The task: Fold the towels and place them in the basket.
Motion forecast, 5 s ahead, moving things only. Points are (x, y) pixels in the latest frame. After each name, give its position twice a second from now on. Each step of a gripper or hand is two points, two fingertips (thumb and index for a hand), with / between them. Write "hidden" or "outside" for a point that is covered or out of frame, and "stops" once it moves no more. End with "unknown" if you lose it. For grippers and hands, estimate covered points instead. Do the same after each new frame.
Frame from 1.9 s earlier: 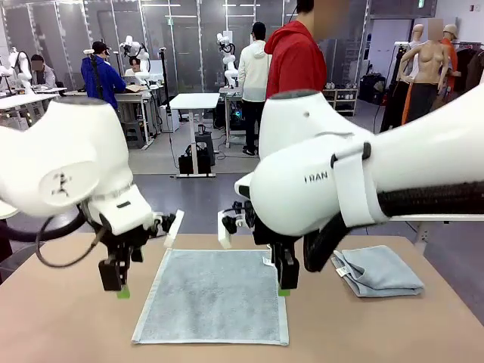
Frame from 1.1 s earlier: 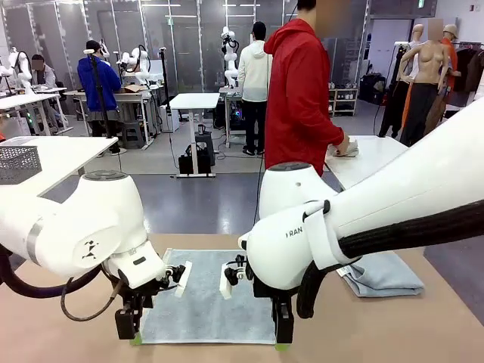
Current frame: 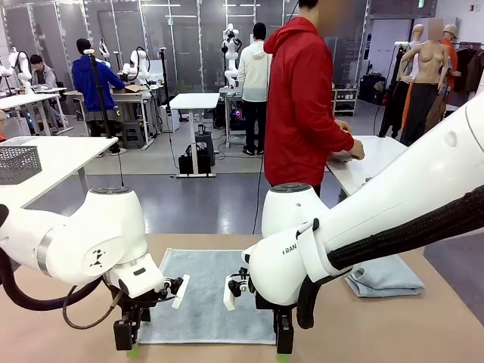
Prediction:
light blue towel: (215, 296) (215, 296) (215, 296) (215, 296) (215, 296) (215, 296) (215, 297) (215, 297) (215, 296) (216, 287) (217, 280)
beige towel: (341, 154) (339, 160) (346, 156) (384, 131) (385, 145) (376, 157) (374, 157) (366, 160) (360, 160) stops
hand on the left: (358, 154)/(361, 159) (358, 158)/(357, 164) (362, 154)/(359, 160) (396, 112)/(396, 119) (384, 132)/(383, 138) (380, 142)/(380, 148) (377, 139)/(377, 146) (359, 149)/(357, 155) (367, 151)/(366, 157) (383, 151)/(384, 157) outside
hand on the right: (346, 129)/(350, 132) outside outside (374, 85)/(379, 90) outside (357, 117)/(361, 120) outside outside (354, 128)/(358, 132) outside outside
robot's left gripper: (133, 356)/(147, 323) (134, 357)/(148, 323) (138, 354)/(150, 323) (139, 350)/(150, 325) (139, 346)/(148, 325) (141, 344)/(147, 327) (144, 335)/(145, 332) (144, 334)/(145, 332) (144, 333)/(145, 331) (148, 297)/(149, 295) (148, 278)/(149, 276)
robot's right gripper: (278, 331)/(280, 361) (280, 332)/outside (278, 334)/(280, 359) (278, 335)/(279, 356) (278, 338)/(279, 352) (279, 340)/(279, 349) (279, 343)/(279, 345) (279, 343)/(279, 345) (279, 343)/(279, 345) (278, 313)/(278, 315) (279, 289)/(278, 290)

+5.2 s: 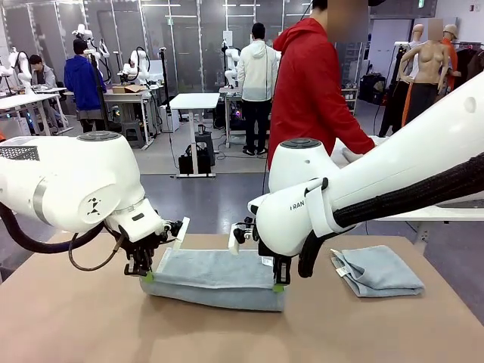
light blue towel: (216, 279) (216, 279) (216, 276) (216, 272) (215, 269) stops
hand on the right: outside outside (343, 140)/(349, 142) (344, 129)/(350, 129) (348, 129)/(354, 129) outside outside outside outside outside outside
robot's left gripper: (148, 279)/(149, 277) (149, 279)/(150, 277) (160, 261)/(161, 259) (167, 249)/(167, 247) (169, 242)/(169, 240) (172, 238)/(172, 237) (167, 241)/(168, 240) (169, 247)/(170, 245) (166, 255)/(168, 245) (157, 250)/(163, 232) (128, 244)/(140, 225)
robot's right gripper: (277, 288)/(277, 290) (276, 288)/(276, 290) (273, 268)/(273, 269) (266, 256)/(266, 258) (268, 251)/(268, 252) (270, 251)/(270, 252) (273, 249)/(273, 251) (271, 251)/(271, 252) (270, 248)/(270, 254) (270, 237)/(270, 254) (285, 229)/(284, 248)

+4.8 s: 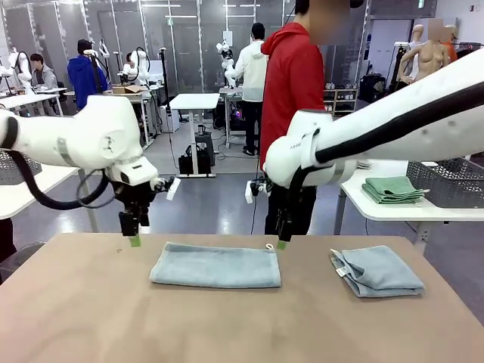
beige towel: (358, 163) hidden hidden hidden hidden (398, 185) stops
hand on the left: outside outside outside outside outside (411, 181)/(417, 191) (382, 189)/(386, 197) (352, 198)/(354, 204) outside outside (332, 226)/(328, 234)
robot's left gripper: (138, 245)/(147, 226) (120, 245)/(136, 225) (128, 240)/(142, 221) (138, 231)/(150, 211) (137, 218)/(147, 199) (135, 213)/(146, 195) (131, 211)/(142, 194) (105, 202)/(120, 186) (95, 203)/(112, 187) stops
robot's right gripper: (279, 231)/(279, 248) (291, 235)/(290, 253) (298, 246)/(277, 246) (297, 250)/(266, 238) (296, 248)/(264, 234) (296, 248)/(265, 235) (296, 248)/(265, 235) (296, 248)/(265, 235) (296, 248)/(264, 234) (284, 244)/(247, 238) (286, 266)/(252, 260)

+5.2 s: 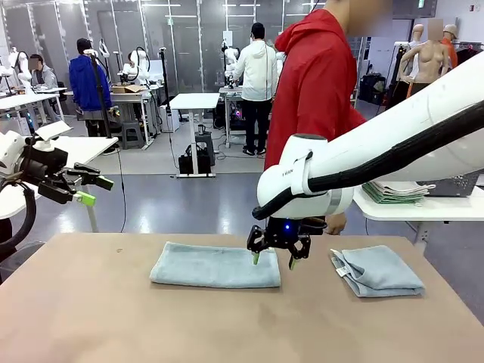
light blue towel: (216, 266) (216, 266) (216, 266) (216, 266) (216, 266) (216, 266) (218, 266) (227, 266) (248, 267) (245, 264) (239, 262)
beige towel: (397, 183) (397, 183) (397, 183) (397, 183) (397, 183) hidden hidden hidden (405, 112) hidden hidden
stack of green towels: (393, 190) (393, 190) (393, 190) (393, 190) (393, 189) (392, 188) hidden hidden (394, 123) hidden hidden
dark gray plastic basket: (437, 171) hidden hidden (372, 154) hidden hidden hidden hidden (371, 154) stops
hand on the left: (343, 225)/(337, 234) outside outside outside (404, 194)/(401, 204) (396, 193)/(392, 203) outside outside (405, 106)/(402, 118) outside outside
hand on the right: outside (361, 135)/(366, 134) outside outside outside outside outside (339, 145)/(344, 147) (341, 141)/(352, 135) outside outside
robot's right gripper: (289, 268)/(257, 263) (288, 268)/(257, 264) (289, 267)/(259, 264) (283, 270)/(260, 267) (281, 270)/(261, 267) (275, 270)/(265, 269) (272, 269)/(267, 269) (280, 267)/(278, 267) (300, 267)/(298, 267) (301, 254)/(300, 253) (274, 231)/(272, 231)

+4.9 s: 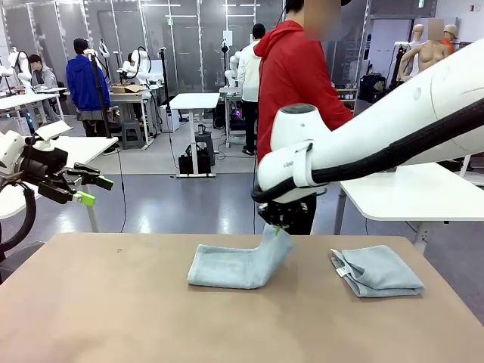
light blue towel: (242, 262) (227, 265) (224, 269) (219, 268) stops
hand on the left: outside outside outside outside outside outside (287, 206)/(296, 209) outside outside (231, 209)/(226, 214) (205, 213)/(200, 218)
robot's right gripper: (282, 234)/(280, 234) (244, 232)/(242, 232) (221, 251)/(219, 250) (205, 248)/(203, 247) (205, 250)/(198, 248) (210, 252)/(188, 243) (231, 251)/(205, 240) (263, 264)/(234, 252) stops

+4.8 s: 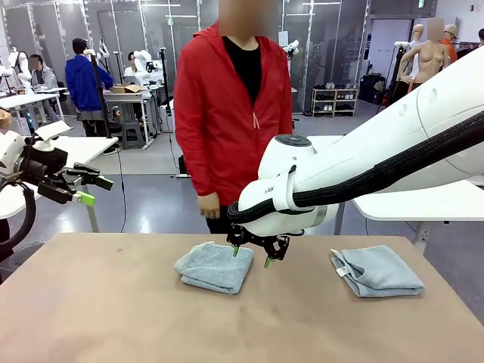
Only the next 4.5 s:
light blue towel: (216, 268) (216, 268) (216, 268) (216, 268) (216, 268) (216, 268) (215, 268) (214, 268) (214, 268) (234, 261)
hand on the left: (218, 215)/(212, 219) (185, 211)/(183, 217) (203, 209)/(201, 216) (219, 209)/(216, 215) (226, 207)/(223, 213) (228, 206)/(225, 212) (218, 206)/(216, 213) (210, 210)/(207, 215) (207, 212)/(204, 218) (207, 213)/(204, 219)
robot's right gripper: (265, 265)/(236, 254) (264, 266)/(235, 255) (261, 273)/(234, 260) (258, 271)/(232, 258) (253, 272)/(232, 262) (250, 273)/(233, 264) (243, 271)/(239, 269) (242, 270)/(240, 270) (243, 270)/(242, 270) (253, 255)/(252, 254)

